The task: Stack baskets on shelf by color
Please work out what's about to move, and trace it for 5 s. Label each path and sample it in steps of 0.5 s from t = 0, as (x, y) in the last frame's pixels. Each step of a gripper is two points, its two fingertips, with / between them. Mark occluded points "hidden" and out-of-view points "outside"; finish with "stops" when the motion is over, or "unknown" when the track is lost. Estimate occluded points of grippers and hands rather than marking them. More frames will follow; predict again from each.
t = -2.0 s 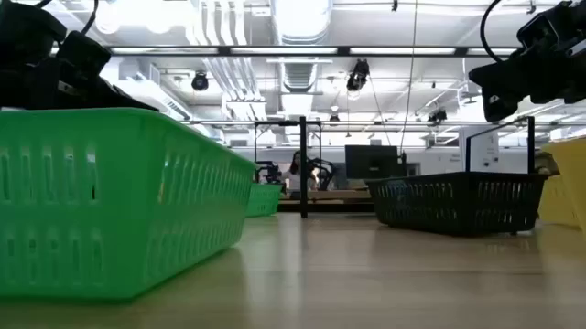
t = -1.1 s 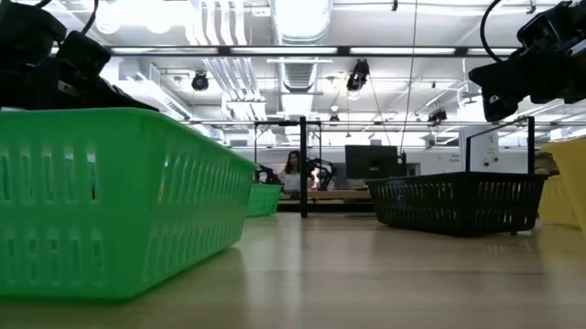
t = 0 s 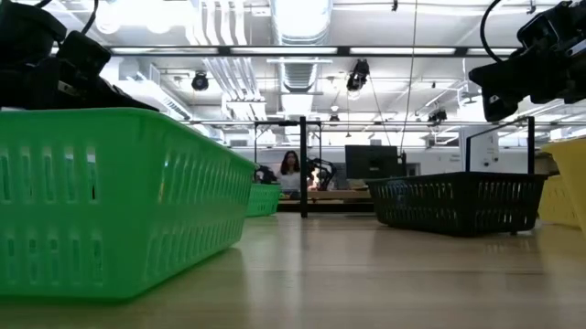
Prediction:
black plastic basket: (458, 203) (458, 203) (458, 203) (458, 203) (458, 203) (458, 203) (458, 203) (458, 203) (446, 177) (411, 137) (362, 162)
robot's left gripper: (154, 124)/(154, 124) (154, 124)/(154, 124) (165, 56)/(165, 56) (189, 61)/(189, 61) (196, 63)/(196, 63) (200, 73)/(200, 73) (202, 78)/(202, 78) (201, 74)/(201, 74) (201, 77)/(201, 77) stops
robot's right gripper: (474, 92)/(474, 92) (474, 92)/(474, 92) (472, 80)/(471, 80) (470, 38)/(470, 38) (458, 43)/(458, 43) (441, 67)/(441, 67) (456, 90)/(444, 103) (505, 164)/(475, 170) (505, 212)/(491, 211) (408, 76)/(408, 76) (359, 149)/(359, 149)

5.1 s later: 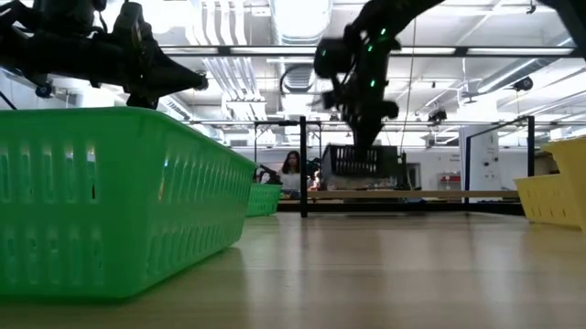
black plastic basket: (353, 167) (345, 174) stops
yellow plastic basket: (579, 187) (579, 187) (579, 187) (579, 187) (579, 187) (579, 187) (577, 189) (529, 165) (418, 74) (416, 149) (407, 173)
robot's right gripper: (359, 162)/(359, 162) (351, 172)/(351, 172) (352, 154)/(350, 153) (374, 90)/(374, 93) (563, 13)/(532, 40) outside outside outside (427, 73)/(427, 73) (428, 150)/(428, 150) (420, 173)/(420, 173)

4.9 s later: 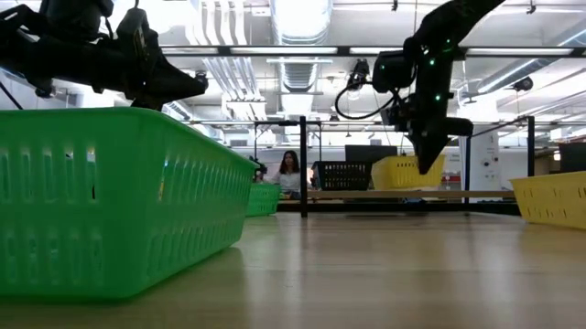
green plastic basket: (114, 199) (114, 199) (114, 199) (114, 199) (114, 199) (114, 199) (114, 199) (114, 199) (113, 198) (256, 62) (324, 92)
robot's left gripper: (204, 88)/(204, 88) (204, 87)/(204, 87) (204, 87)/(204, 87) (225, 44)/(225, 44) outside outside outside outside outside outside outside
robot's right gripper: (421, 172)/(420, 172) (417, 173)/(417, 173) (418, 140)/(416, 139) (433, 101)/(430, 103) (443, 63)/(443, 65) (430, 48)/(430, 49) outside/(338, 4) (5, 41)/(79, 92) (49, 162)/(73, 164) (282, 27)/(282, 27) (453, 50)/(453, 50)

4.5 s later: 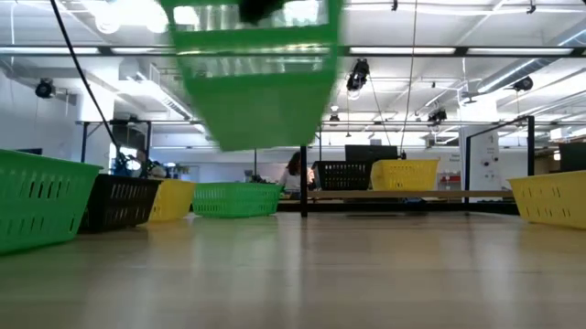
green plastic basket: (256, 62) (324, 92) (392, 122) (460, 152) (462, 160) (465, 168) (468, 175) stops
robot's left gripper: outside outside outside outside outside outside outside outside outside outside (293, 4)/outside
robot's right gripper: (282, 27)/(282, 27) (453, 50)/(453, 50) (470, 108)/(469, 108) (464, 143)/(464, 143) (472, 154)/(470, 153) (483, 155)/(476, 152) (463, 163)/(461, 162) (474, 163)/(473, 163) (474, 165)/(473, 164) (491, 154)/(484, 153) (481, 95)/(478, 99)

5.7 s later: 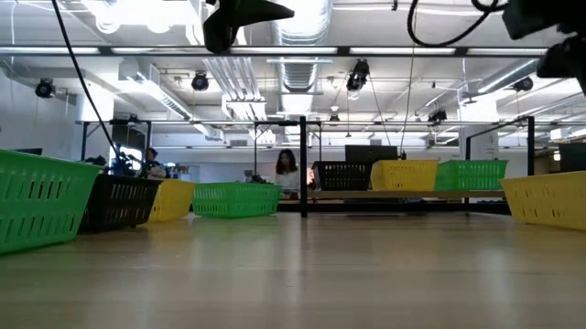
yellow plastic basket: (555, 200) (554, 200) (553, 200) (543, 168) (463, 109) (408, 117) (404, 149) (403, 166) (405, 172) stops
robot's left gripper: (293, 11)/outside (294, 7)/outside (294, 5)/outside (295, 4)/outside (295, 5)/outside outside outside outside outside (216, 42)/(222, 16) (136, 116)/(161, 97)
robot's right gripper: outside outside outside outside (455, 61)/(455, 61) (416, 120)/(416, 120) (406, 154)/(406, 154) (408, 152)/(404, 151) (396, 113)/(398, 116) (430, 103)/(431, 108) (433, 121)/(433, 121)

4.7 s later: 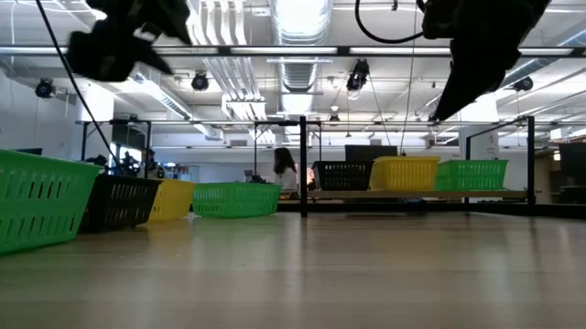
black plastic basket: (99, 203) (99, 203) (101, 198) (109, 175) (202, 100) (344, 31) (355, 88) (342, 132) (335, 143) (333, 166) (333, 172)
robot's left gripper: (166, 72)/(183, 48) (122, 118)/(149, 103) (108, 187)/(137, 182) (114, 202)/(117, 202) (189, 4)/(189, 4) outside (344, 99)/(344, 99) (335, 134)/(335, 134) (328, 149)/(328, 149) (326, 149)/(328, 150) (341, 137)/(347, 136)
robot's right gripper: (440, 113)/(440, 117) (434, 123)/(433, 123) (439, 129)/(437, 129) (439, 123)/(437, 123) (441, 72)/(440, 74) (446, 54)/(447, 58) (469, 47)/(469, 52) (462, 55)/(463, 60) stops

